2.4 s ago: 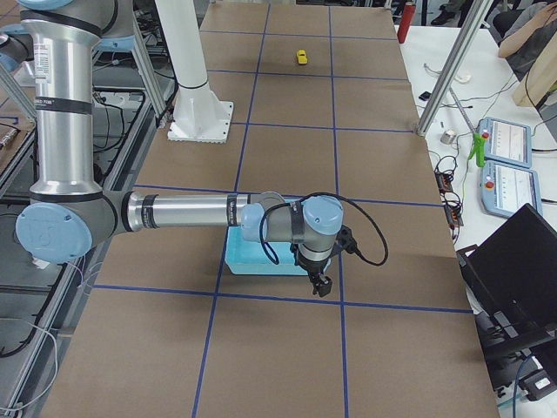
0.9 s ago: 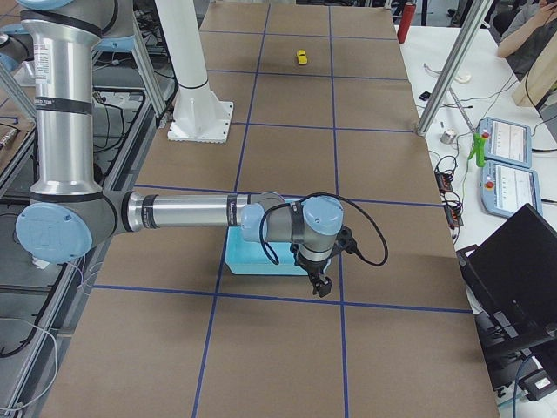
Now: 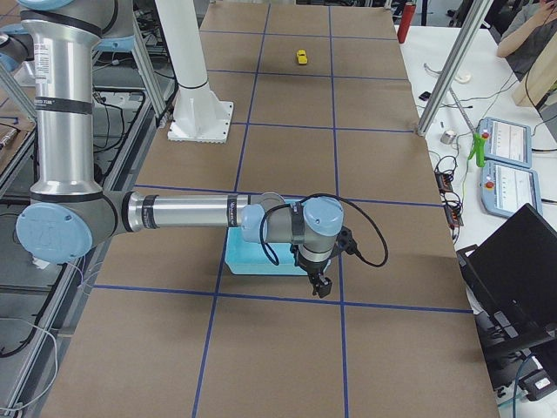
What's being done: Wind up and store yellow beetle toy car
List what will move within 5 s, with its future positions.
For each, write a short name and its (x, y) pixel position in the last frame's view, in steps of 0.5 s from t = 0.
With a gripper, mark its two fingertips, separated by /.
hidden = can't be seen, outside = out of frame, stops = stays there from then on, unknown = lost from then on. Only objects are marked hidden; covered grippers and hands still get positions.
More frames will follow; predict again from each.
robot's left gripper: outside/(308, 4) (315, 9)/(307, 15) (308, 22)/(296, 26) (304, 28)/(289, 30) (304, 30)/(288, 30) (307, 32)/(291, 32) (312, 36)/(296, 36) (315, 40)/(299, 39) (313, 44)/(298, 44) (308, 50)/(293, 49) (307, 52)/(292, 50)

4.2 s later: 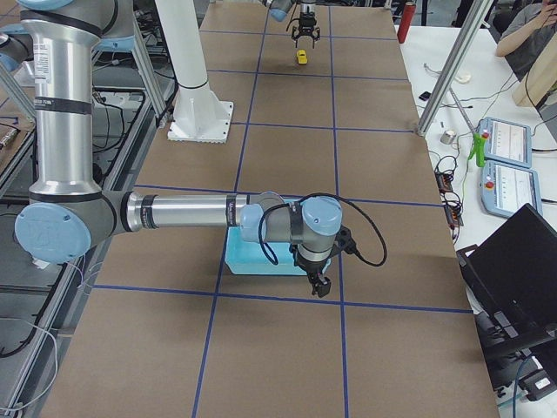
yellow beetle toy car: (302, 57) (302, 57) (302, 57) (302, 57) (303, 57) (304, 55) (305, 54) (303, 61) (302, 67) (300, 72) (298, 74)
robot's left gripper: (310, 49)/(295, 47) (308, 51)/(292, 49) (306, 53)/(291, 51) (306, 54)/(292, 53) (305, 55)/(293, 54) (304, 55)/(295, 55) (305, 53)/(298, 53) (310, 54)/(302, 53) (307, 66)/(299, 65) (301, 75)/(293, 73) (299, 76)/(291, 75)

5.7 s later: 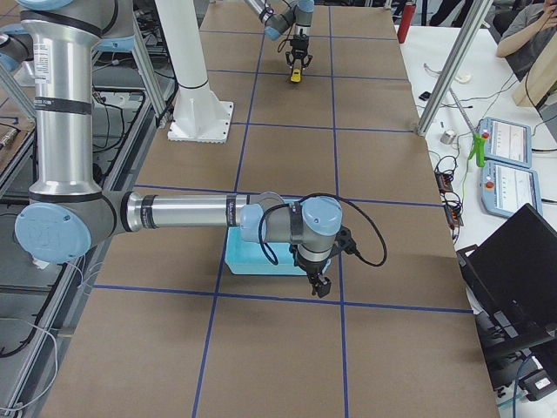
yellow beetle toy car: (296, 76) (296, 75) (296, 74) (295, 73) (295, 72) (296, 71) (296, 70) (296, 69) (296, 69) (295, 78) (294, 87)
robot's left gripper: (298, 75)/(290, 74) (298, 75)/(290, 73) (297, 74)/(290, 72) (297, 73)/(290, 71) (298, 71)/(290, 69) (298, 70)/(290, 69) (298, 69)/(290, 68) (298, 68)/(290, 67) (297, 67)/(290, 66) (299, 66)/(289, 65) (302, 65)/(287, 62)

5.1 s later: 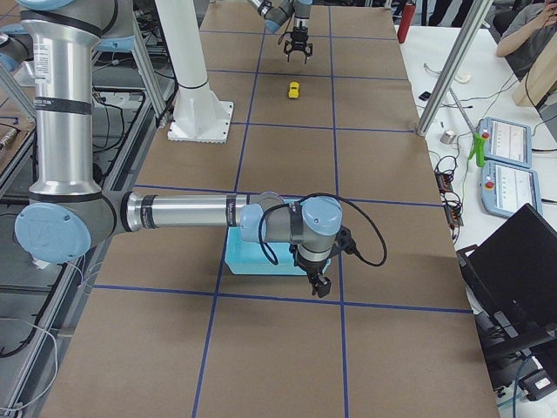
yellow beetle toy car: (294, 90) (293, 103) (292, 116) stops
robot's left gripper: (302, 64)/(287, 62) (305, 62)/(289, 60) (309, 57)/(293, 55) (315, 46)/(300, 46) (321, 19)/(308, 22) outside outside outside outside outside outside
robot's right gripper: (298, 266)/(315, 292) (298, 266)/(315, 292) (298, 266)/(315, 292) (298, 266)/(315, 292) (302, 259)/(320, 284) (311, 236)/(332, 258) (326, 195)/(349, 211) (320, 168)/(344, 176) (314, 151)/(338, 155) (316, 137)/(340, 136) (315, 134)/(339, 133)

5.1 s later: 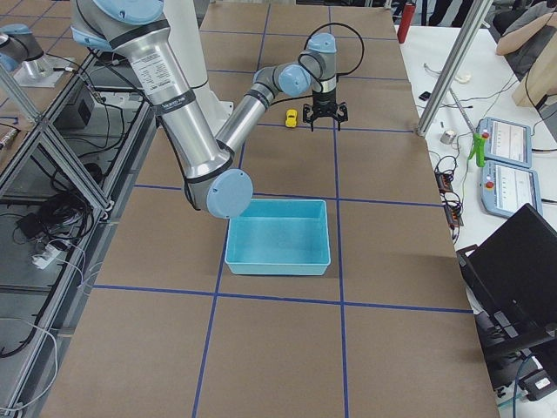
robot's right gripper: (314, 131)/(338, 131) (304, 130)/(327, 129) (297, 126)/(319, 124) (300, 114)/(321, 113) (290, 107)/(309, 109) (281, 116)/(300, 116) (278, 118)/(297, 119) (275, 121)/(294, 122) (276, 122)/(294, 123) (283, 122)/(301, 123) (285, 121)/(302, 122)

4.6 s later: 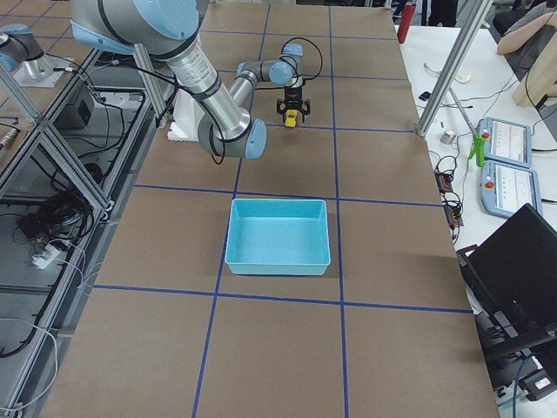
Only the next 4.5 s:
yellow beetle toy car: (292, 118) (292, 117) (292, 117) (299, 119) (322, 130) (332, 154) (321, 198) (314, 219) (309, 234) (304, 247)
robot's right gripper: (284, 122)/(302, 122) (284, 121)/(302, 122) (285, 120)/(298, 122) (291, 117)/(301, 119) (320, 119)/(331, 122) (332, 152)/(344, 157) (322, 196)/(334, 205) (300, 220)/(311, 230) (295, 224)/(305, 234) (292, 218)/(310, 237)

